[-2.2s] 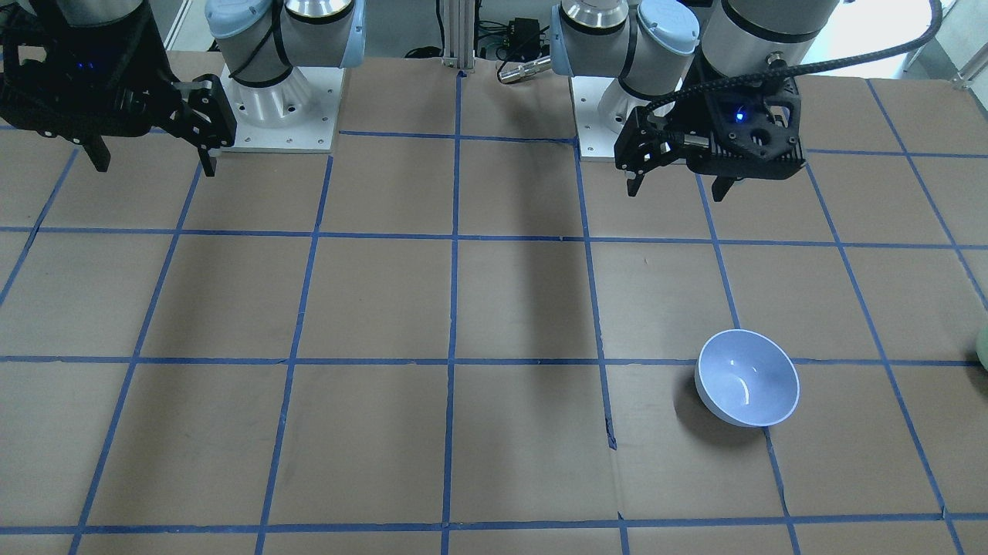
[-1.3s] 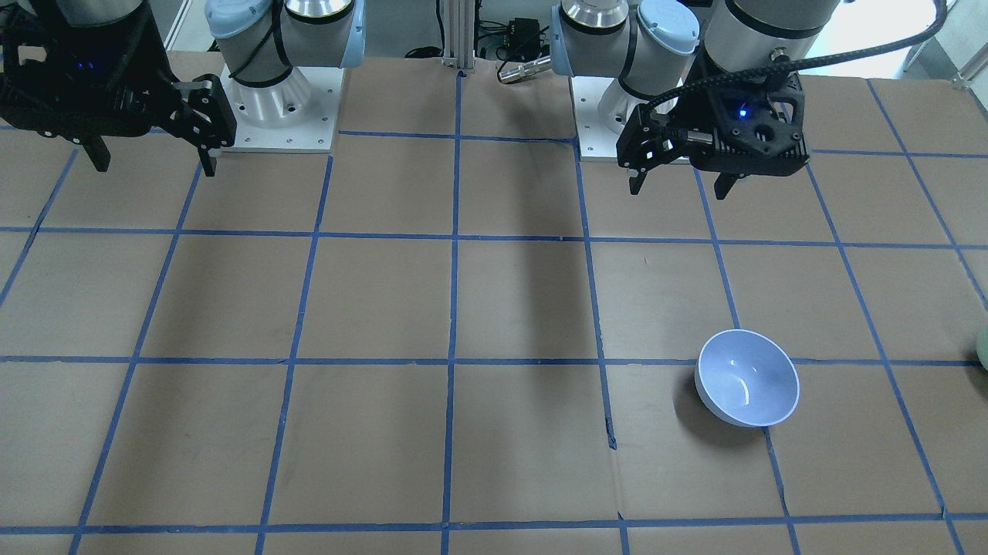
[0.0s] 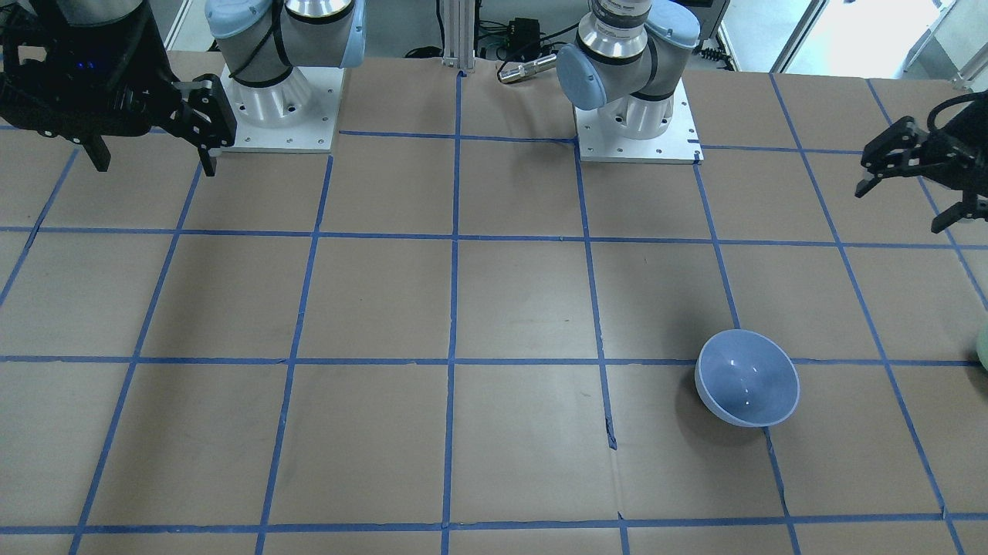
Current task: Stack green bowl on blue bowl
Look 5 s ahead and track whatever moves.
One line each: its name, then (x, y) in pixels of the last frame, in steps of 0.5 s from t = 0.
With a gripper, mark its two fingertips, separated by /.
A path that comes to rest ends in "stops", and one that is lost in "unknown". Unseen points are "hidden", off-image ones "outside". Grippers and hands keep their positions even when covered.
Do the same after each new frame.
robot's left gripper: (925, 226)/(855, 195) outside/(938, 216) outside/(979, 243) outside outside outside outside/(986, 286) outside/(986, 302) stops

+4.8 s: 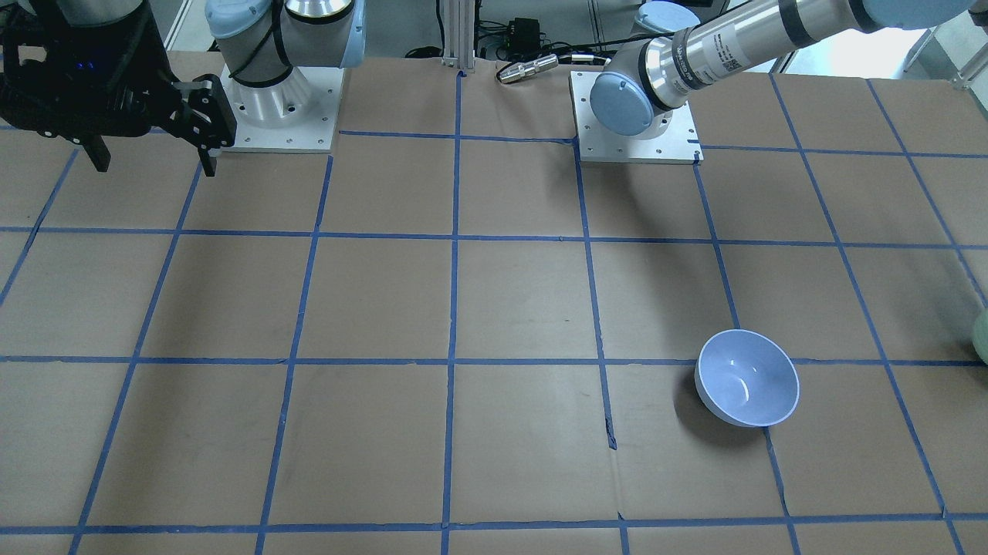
green bowl: (986, 341) hidden hidden (986, 384) (936, 374) (872, 363) (809, 351) (777, 362) (753, 373) stops
robot's left gripper: outside outside outside outside (899, 342)/(898, 339) (818, 320)/(817, 317) (774, 306)/(773, 303) (753, 312)/(751, 308) (761, 330)/(746, 294) (775, 320)/(744, 268) (741, 280)/(692, 227)

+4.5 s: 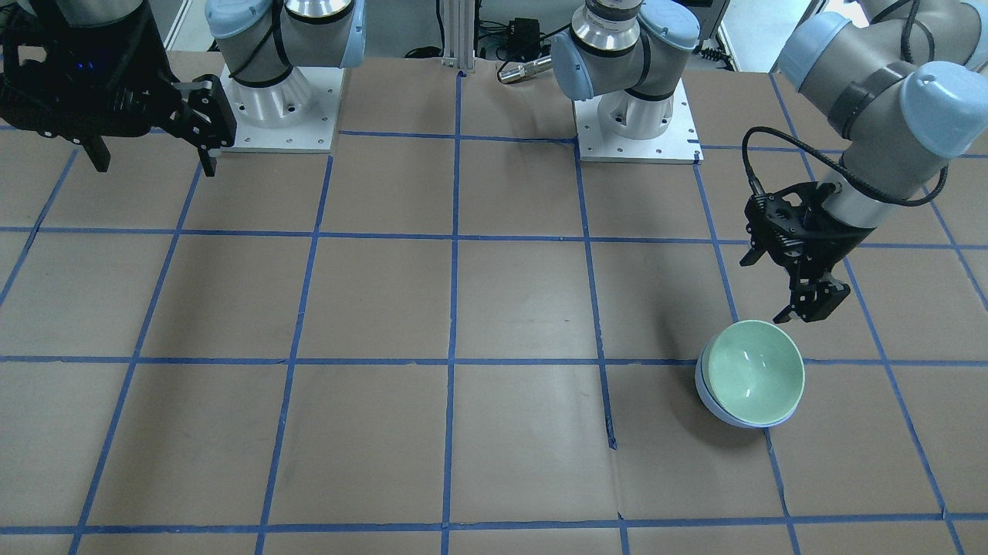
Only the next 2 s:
robot's left gripper: (776, 322)/(746, 270) (743, 282)/(695, 228) (713, 246)/(648, 207) (698, 218)/(625, 200) (692, 195)/(620, 187)

